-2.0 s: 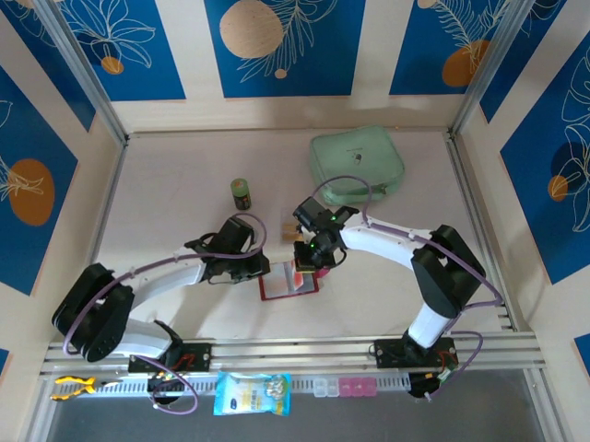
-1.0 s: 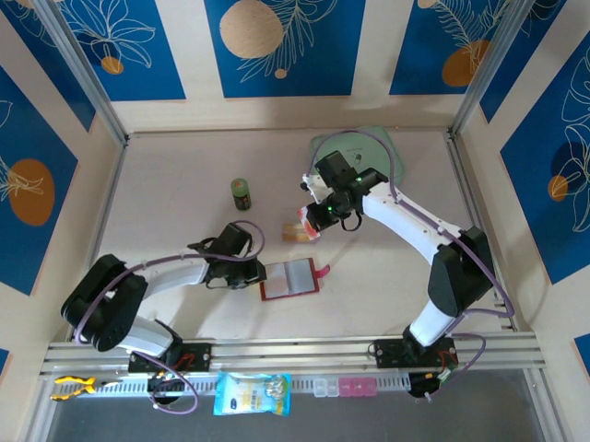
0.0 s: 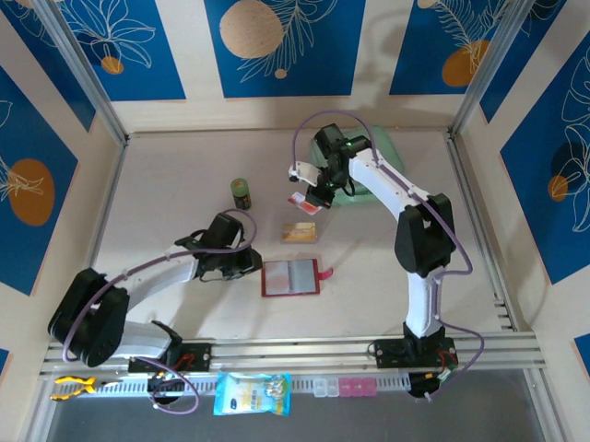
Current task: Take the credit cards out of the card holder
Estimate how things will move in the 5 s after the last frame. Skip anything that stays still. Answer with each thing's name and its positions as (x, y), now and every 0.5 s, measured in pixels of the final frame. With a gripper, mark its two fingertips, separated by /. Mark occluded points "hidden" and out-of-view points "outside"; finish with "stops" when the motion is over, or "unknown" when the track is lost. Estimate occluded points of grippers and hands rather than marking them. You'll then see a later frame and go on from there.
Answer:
red and white credit card: (305, 203) (303, 210) (301, 214) stops
robot's left gripper: (255, 268)/(260, 266) (245, 272)/(250, 270) (243, 273)/(248, 271) (248, 272)/(253, 270) (257, 267)/(261, 265) (267, 273)/(268, 273) (265, 279)/(265, 279) stops
robot's right gripper: (310, 202)/(310, 202) (308, 209)/(308, 208) (307, 205)/(308, 199) (302, 208)/(304, 203) (292, 243)/(296, 240) (286, 263)/(289, 262) (285, 268)/(291, 269) (278, 267)/(288, 269) (279, 271)/(287, 273) (280, 275)/(287, 276) (283, 276)/(289, 277)

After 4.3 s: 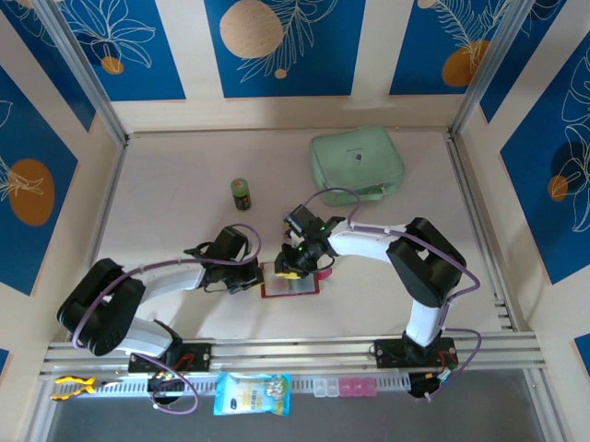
robot's left gripper: (262, 281)/(262, 281) (262, 281)/(262, 281) (262, 281)/(262, 281) (262, 281)/(262, 281) (263, 272)/(266, 270) (272, 276)/(278, 274) (276, 276)/(280, 274) (285, 267)/(289, 265) (298, 267)/(300, 266) (302, 269)/(308, 267) (300, 266)/(306, 264)
robot's right gripper: (279, 273)/(287, 275) (280, 276)/(287, 277) (286, 275)/(292, 276) (290, 277)/(295, 278) (291, 278)/(295, 279) (291, 278)/(294, 279) (292, 278)/(295, 279) (299, 264)/(305, 266) (311, 259)/(318, 262) (315, 261)/(322, 263) (314, 264)/(320, 266)

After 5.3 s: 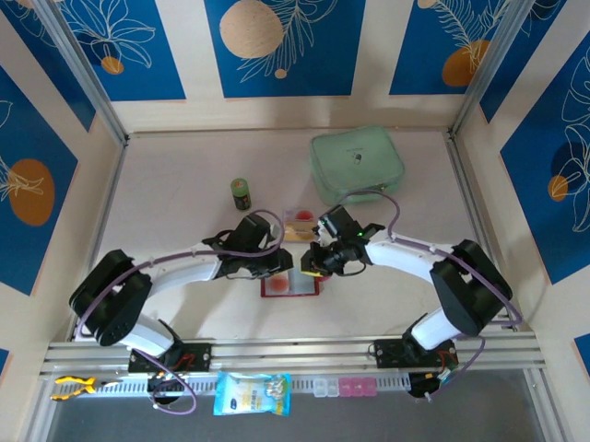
robot's left gripper: (287, 267)/(292, 265) (273, 275)/(275, 274) (268, 277)/(269, 277) (267, 279)/(267, 279) (266, 279)/(267, 279) (266, 279)/(267, 279) (266, 279)/(267, 279) (271, 277)/(271, 277) stops
robot's right gripper: (303, 270)/(307, 271) (292, 277)/(296, 277) (283, 273)/(289, 275) (283, 275)/(290, 276) (284, 276)/(288, 277) (284, 275)/(291, 276) (285, 275)/(293, 276) (285, 271)/(292, 272) (287, 271)/(295, 273) stops

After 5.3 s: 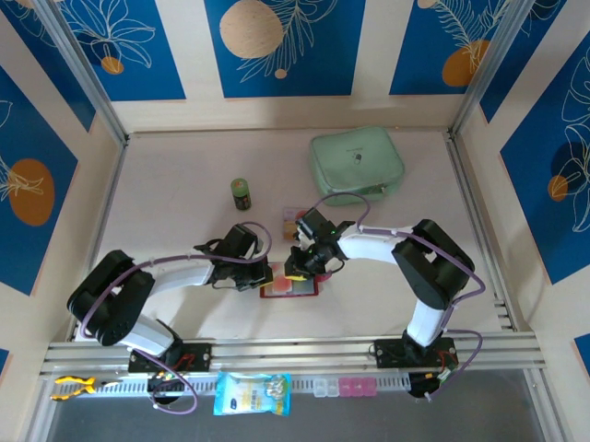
red and white credit card: (282, 278) (283, 278) (294, 278) (293, 279) (295, 274) (298, 269) (302, 253) (306, 231) (304, 214) (301, 209) (302, 215)
robot's left gripper: (271, 280)/(271, 280) (271, 280)/(271, 280) (270, 280)/(270, 280) (269, 281)/(269, 281) (268, 281)/(268, 281) (267, 281)/(267, 281) (266, 279)/(266, 279) (262, 275)/(262, 275) (257, 277)/(258, 276) (253, 277)/(255, 277) (252, 280)/(253, 279)
robot's right gripper: (288, 276)/(292, 277) (291, 274)/(292, 274) (301, 274)/(303, 274) (298, 273)/(299, 273) (297, 275)/(298, 275) (301, 271)/(301, 271) (306, 254)/(307, 254) (315, 238)/(315, 238) (309, 207)/(309, 207) stops

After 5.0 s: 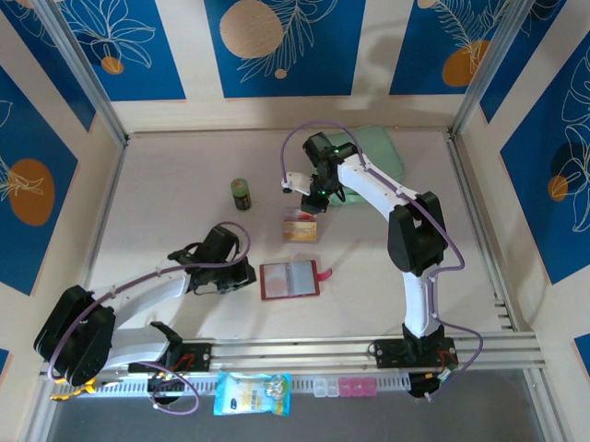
robot's left gripper: (252, 280)/(253, 279) (256, 279)/(257, 278) (260, 280)/(260, 280) stops
robot's right gripper: (307, 210)/(308, 206) (302, 215)/(304, 211) (292, 246)/(294, 243) (293, 257)/(298, 256) (288, 269)/(293, 269) (284, 271)/(291, 273) (281, 276)/(290, 278) stops

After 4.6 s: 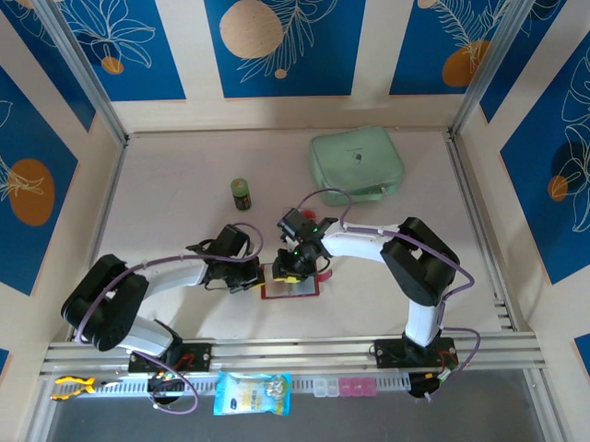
robot's left gripper: (263, 283)/(263, 283) (262, 283)/(262, 283) (260, 283)/(260, 283) (267, 273)/(270, 272) (272, 278)/(279, 275) (272, 280)/(278, 277) (276, 279)/(279, 277) (279, 275)/(283, 273) (290, 273)/(300, 268) (298, 274)/(310, 269) (288, 271)/(297, 267)
robot's right gripper: (278, 278)/(287, 279) (280, 279)/(288, 280) (284, 278)/(291, 279) (286, 278)/(292, 280) (287, 278)/(292, 280) (288, 279)/(293, 280) (287, 279)/(293, 280) (291, 266)/(298, 268) (308, 259)/(315, 262) (311, 260)/(320, 262) (305, 269)/(312, 270)

